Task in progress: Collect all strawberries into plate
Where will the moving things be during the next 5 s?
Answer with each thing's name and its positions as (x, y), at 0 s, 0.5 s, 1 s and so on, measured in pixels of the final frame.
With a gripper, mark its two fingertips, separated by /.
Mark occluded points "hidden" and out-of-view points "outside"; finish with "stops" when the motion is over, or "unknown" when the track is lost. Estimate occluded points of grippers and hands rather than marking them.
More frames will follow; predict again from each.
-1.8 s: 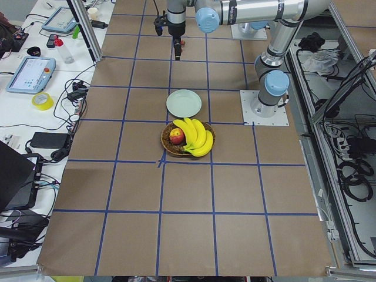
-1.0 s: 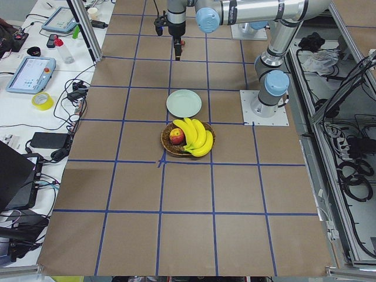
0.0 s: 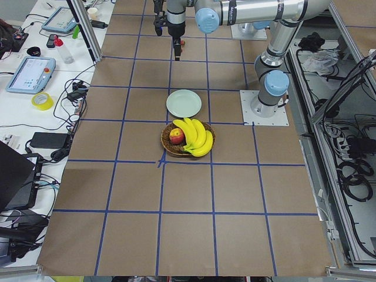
red strawberry: (180, 50) (180, 50) (180, 50) hidden hidden hidden hidden hidden (184, 70) stops
robot's right gripper: (157, 20)/(160, 13) (165, 40)/(168, 32) (171, 51)/(174, 43) (178, 54)/(179, 46) (179, 53)/(180, 49) (177, 53)/(177, 50) (181, 66)/(181, 63) (184, 72)/(185, 68) (180, 64)/(181, 57) (175, 46)/(176, 39) (181, 44)/(182, 37)

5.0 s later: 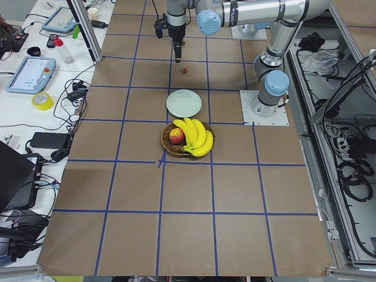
red strawberry: (182, 43) (182, 43) (182, 43) hidden hidden hidden (184, 67) stops
robot's right gripper: (181, 44)/(182, 37) (183, 46)/(183, 41) (182, 46)/(182, 42) (180, 46)/(180, 44) (181, 57)/(182, 55) (184, 65)/(184, 62) (184, 65)/(185, 60) (178, 54)/(180, 46) (176, 33)/(177, 26) (178, 25)/(177, 18) (181, 28)/(180, 21)

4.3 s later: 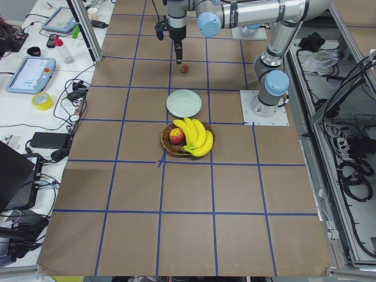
robot's right gripper: (176, 25)/(176, 18) (180, 27)/(179, 20) (183, 30)/(182, 23) (184, 29)/(183, 24) (181, 29)/(181, 26) (175, 42)/(176, 39) (167, 60)/(169, 58) (172, 67)/(173, 65) (177, 67)/(178, 64) (174, 64)/(178, 59) (168, 41)/(172, 34)

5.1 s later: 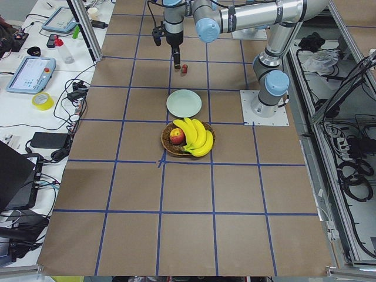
red strawberry: (177, 67) (177, 67) (177, 67) (177, 67) (177, 67) (176, 66) (172, 65) (167, 63) (165, 73) (166, 94) (170, 99)
robot's left gripper: (177, 69)/(174, 56) (171, 67)/(169, 54) (168, 68)/(168, 55) (166, 65)/(168, 54) (169, 69)/(172, 58) (175, 73)/(177, 62) (176, 71)/(177, 67) (168, 64)/(169, 60) (161, 75)/(162, 71) (167, 101)/(168, 97) (175, 110)/(176, 106)
robot's right gripper: (168, 30)/(171, 24) (170, 1)/outside outside outside outside stops

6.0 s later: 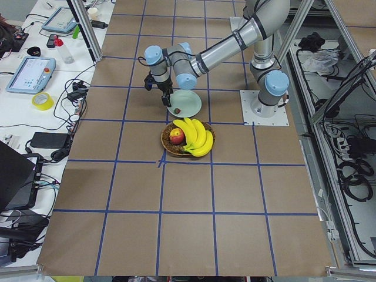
red strawberry: hidden hidden (184, 70) (184, 71) (184, 71) (184, 72) (183, 72) (181, 80) (178, 89) (175, 98) (178, 101)
robot's left gripper: (170, 106)/(172, 94) (168, 84)/(169, 73) (174, 75)/(174, 64) (180, 78)/(180, 67) (183, 78)/(183, 67) (183, 77)/(184, 69) (183, 75)/(184, 71) (179, 71)/(180, 68) (169, 82)/(170, 78) (174, 100)/(175, 97) (178, 104)/(179, 100)

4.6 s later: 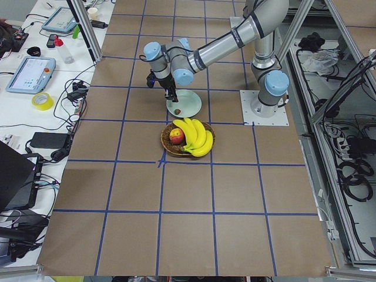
red strawberry: hidden hidden hidden hidden (184, 67) (184, 67) (184, 68) (184, 68) (184, 65) (179, 75) (174, 85)
robot's left gripper: (175, 102)/(176, 98) (178, 105)/(179, 99) (175, 105)/(177, 93) (171, 96)/(172, 84) (171, 79)/(171, 68) (178, 69)/(176, 58) (183, 72)/(181, 61) (185, 72)/(183, 63) (184, 68)/(183, 64) (172, 66)/(172, 62) (166, 82)/(167, 78)

